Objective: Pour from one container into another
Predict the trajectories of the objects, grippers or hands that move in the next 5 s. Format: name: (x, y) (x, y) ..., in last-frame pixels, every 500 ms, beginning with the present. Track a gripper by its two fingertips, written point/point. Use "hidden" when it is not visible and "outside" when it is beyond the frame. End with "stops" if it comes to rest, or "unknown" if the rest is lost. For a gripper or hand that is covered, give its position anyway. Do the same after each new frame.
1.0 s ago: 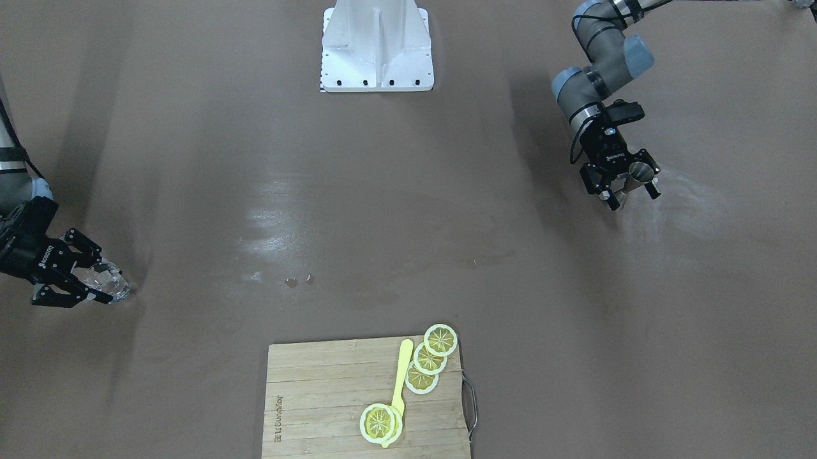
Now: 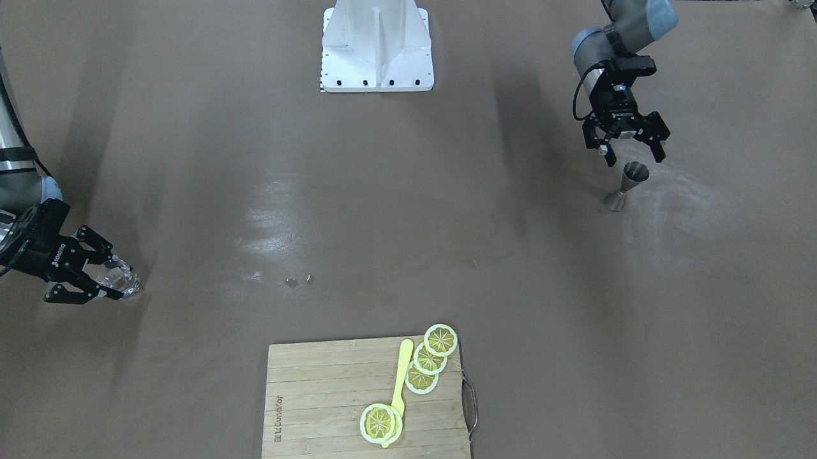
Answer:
robot's left gripper: (661, 160)/(615, 165) (660, 139)/(613, 141) (626, 131)/(576, 138) (592, 132)/(541, 138) (612, 169)/(558, 164) (721, 210)/(664, 209) outside/(786, 207) outside outside outside outside
robot's right gripper: (130, 271)/(123, 292) (134, 270)/(126, 292) (137, 267)/(127, 293) (136, 257)/(120, 299) (147, 253)/(129, 298) (140, 272)/(108, 321) (39, 338)/outside outside outside outside outside

